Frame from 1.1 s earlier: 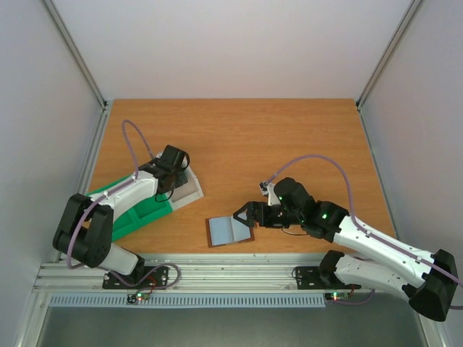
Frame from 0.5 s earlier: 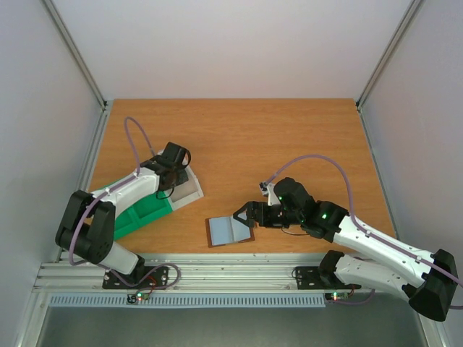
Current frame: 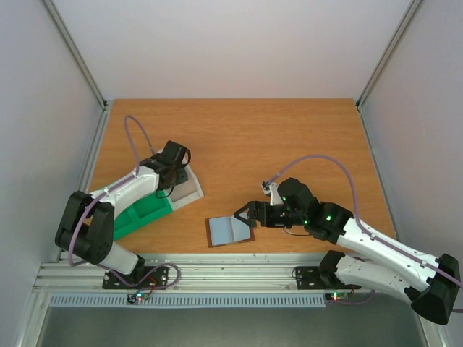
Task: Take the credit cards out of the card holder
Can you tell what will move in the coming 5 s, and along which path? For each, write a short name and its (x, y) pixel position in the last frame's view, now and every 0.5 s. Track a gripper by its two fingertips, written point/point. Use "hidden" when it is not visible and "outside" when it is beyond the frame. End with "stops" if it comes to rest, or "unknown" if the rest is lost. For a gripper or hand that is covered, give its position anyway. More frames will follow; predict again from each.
robot's left gripper: (172, 178)/(179, 176) (167, 172)/(181, 167) (179, 190)/(193, 186) (197, 214)/(208, 211) (205, 222)/(215, 219) (207, 224)/(216, 221) (206, 226)/(215, 223) (215, 222)/(215, 222) (214, 223)/(218, 221) (195, 223)/(208, 219) (175, 221)/(197, 215)
robot's right gripper: (235, 221)/(252, 210) (240, 220)/(257, 209) (242, 226)/(256, 217) (243, 227)/(250, 224) (248, 233)/(250, 232) (246, 232)/(247, 232) (245, 232)/(246, 232) (244, 232)/(245, 232) (243, 231)/(243, 231) (244, 233)/(247, 232) (247, 230)/(261, 225)

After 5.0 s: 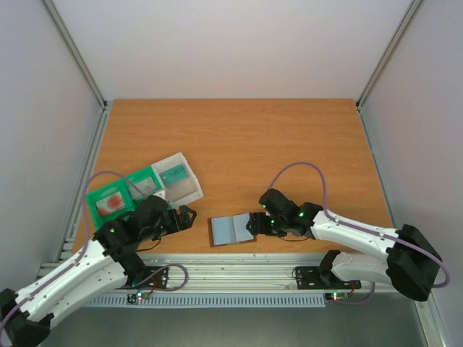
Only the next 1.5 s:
robot's left gripper: (174, 220)/(196, 214) (152, 197)/(177, 195) (142, 190)/(166, 194) (144, 192)/(167, 197)
robot's right gripper: (246, 229)/(262, 223) (256, 202)/(281, 191) (271, 197)/(298, 185) (273, 200)/(299, 187)

